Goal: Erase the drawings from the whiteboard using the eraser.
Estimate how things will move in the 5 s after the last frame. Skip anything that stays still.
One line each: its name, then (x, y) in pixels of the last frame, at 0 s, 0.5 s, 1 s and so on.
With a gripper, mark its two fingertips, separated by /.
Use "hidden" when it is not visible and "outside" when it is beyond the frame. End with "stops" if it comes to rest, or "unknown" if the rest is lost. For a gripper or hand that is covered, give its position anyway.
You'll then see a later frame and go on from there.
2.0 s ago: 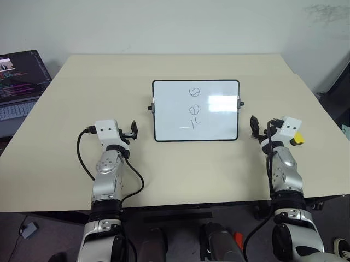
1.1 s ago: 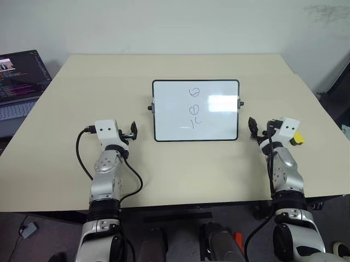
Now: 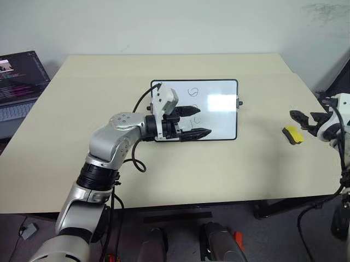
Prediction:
yellow and black eraser: (293, 135) (293, 135) (293, 135) (292, 134) (282, 103) (246, 84) (214, 83) (196, 94) (198, 95) (199, 93) (200, 92)
left gripper: (212, 131)/(201, 110) (212, 139)/(201, 118) (211, 141)/(201, 120) (210, 140)/(200, 119) (198, 138)/(187, 119) (170, 135)/(156, 118) (157, 136)/(142, 120) (154, 135)/(138, 120) (161, 134)/(143, 119) (175, 133)/(155, 120) (180, 130)/(157, 120)
right gripper: (290, 111)/(310, 113) (286, 133)/(307, 134) (281, 135)/(300, 134) (287, 135)/(294, 133) (277, 105)/(285, 102) (242, 87)/(249, 84) (210, 87)/(217, 81) (193, 99)/(199, 89) (196, 100)/(201, 89) (197, 98)/(202, 88) (198, 97)/(202, 86)

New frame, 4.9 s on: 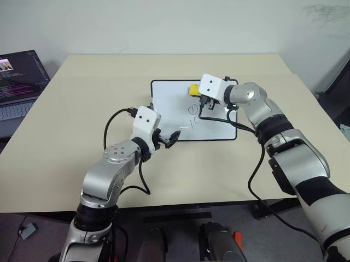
yellow and black eraser: (200, 92) (200, 90) (203, 86) (199, 97) (202, 91) (203, 101) (206, 93) (204, 90) (195, 97) (204, 90) (189, 98)
left gripper: (180, 130)/(157, 120) (180, 127)/(156, 120) (180, 113)/(155, 108) (178, 109)/(153, 105) (176, 110)/(151, 105) (173, 103)/(147, 99) (170, 102)/(145, 98) (173, 103)/(147, 99) (172, 105)/(147, 101) stops
right gripper: (198, 97)/(202, 87) (198, 96)/(202, 85) (202, 92)/(206, 81) (198, 103)/(200, 92) (201, 97)/(203, 86) (203, 107)/(205, 96) (205, 98)/(208, 87) (203, 96)/(206, 85) (194, 103)/(196, 92) (202, 95)/(206, 84) (188, 103)/(191, 92)

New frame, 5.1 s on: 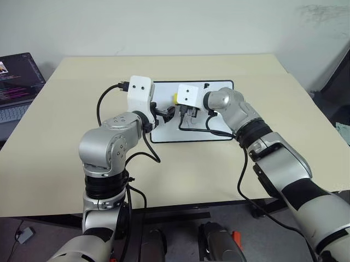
yellow and black eraser: (184, 100) (196, 91) (203, 89) (185, 98) (198, 92) (207, 93) (191, 95) (188, 94) (196, 91) (211, 83) (229, 72)
left gripper: (174, 106)/(149, 102) (174, 106)/(149, 102) (176, 107)/(151, 103) (177, 108)/(152, 103) (177, 106)/(152, 102) (178, 106)/(153, 102) (178, 106)/(153, 102) (178, 106)/(153, 102) (178, 106)/(153, 102) (177, 109)/(152, 103) (172, 114)/(149, 107)
right gripper: (183, 106)/(186, 95) (194, 96)/(198, 85) (202, 94)/(206, 83) (183, 103)/(188, 93) (196, 97)/(201, 86) (205, 98)/(209, 87) (189, 100)/(194, 89) (186, 99)/(190, 89) (193, 96)/(198, 86) (208, 89)/(214, 79) (226, 79)/(234, 69)

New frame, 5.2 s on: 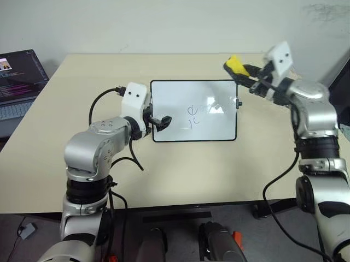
yellow and black eraser: (236, 68) (264, 69) (271, 73) (263, 75) (256, 75) (219, 88) (204, 86) (201, 90) (199, 98) (199, 108) (206, 105)
left gripper: (171, 117)/(148, 108) (170, 130)/(150, 119) (170, 132)/(150, 121) (169, 122)/(148, 113) (168, 114)/(146, 106) (172, 117)/(151, 107) (177, 119)/(157, 109) (181, 128)/(162, 117) (183, 134)/(165, 122) stops
right gripper: (232, 75)/(242, 65) (259, 77)/(270, 69) (266, 80)/(278, 72) (258, 82)/(270, 74) (251, 82)/(263, 74) (215, 94)/(224, 85) (201, 91)/(209, 80) (199, 95)/(205, 84) (198, 103)/(202, 92) (198, 113)/(201, 102) (206, 111)/(209, 99)

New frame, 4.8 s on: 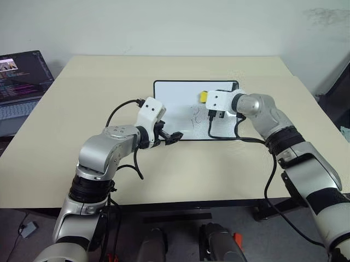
yellow and black eraser: (211, 98) (200, 116) (202, 108) (198, 104) (193, 112) (212, 86) (272, 62) (306, 61) (241, 95) (205, 111) (204, 119)
left gripper: (183, 133)/(165, 122) (184, 133)/(166, 122) (184, 133)/(166, 122) (184, 133)/(166, 122) (185, 133)/(167, 122) (181, 136)/(163, 124) (172, 150)/(155, 136) (173, 150)/(156, 136) (174, 151)/(158, 138) (177, 150)/(161, 137) (178, 149)/(162, 136)
right gripper: (209, 104)/(213, 92) (200, 121)/(202, 110) (202, 114)/(205, 102) (197, 109)/(200, 98) (192, 117)/(195, 106) (209, 92)/(217, 82) (269, 70)/(278, 63) (300, 67)/(309, 65) (238, 102)/(247, 92) (204, 116)/(208, 105) (204, 124)/(206, 114)

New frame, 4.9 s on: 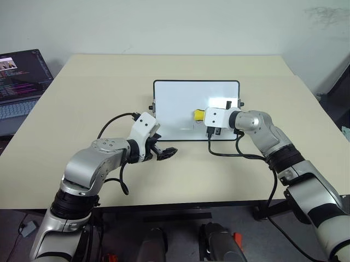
yellow and black eraser: (205, 116) (201, 132) (206, 123) (213, 112) (193, 134) (203, 120) (206, 105) (289, 83) (304, 120) (303, 133) (301, 142)
left gripper: (178, 149)/(161, 136) (179, 149)/(162, 135) (179, 148)/(163, 135) (179, 147)/(164, 134) (174, 151)/(158, 138) (176, 150)/(160, 136) (176, 148)/(159, 135) (180, 145)/(165, 130) (212, 146)/(201, 126) (225, 158)/(218, 136) (229, 161)/(222, 138)
right gripper: (205, 121)/(207, 110) (200, 138)/(202, 127) (205, 128)/(207, 117) (212, 118)/(215, 107) (193, 139)/(195, 128) (202, 125)/(205, 114) (203, 110)/(211, 100) (284, 88)/(294, 83) (300, 124)/(309, 120) (300, 136)/(309, 132) (296, 142)/(309, 138)

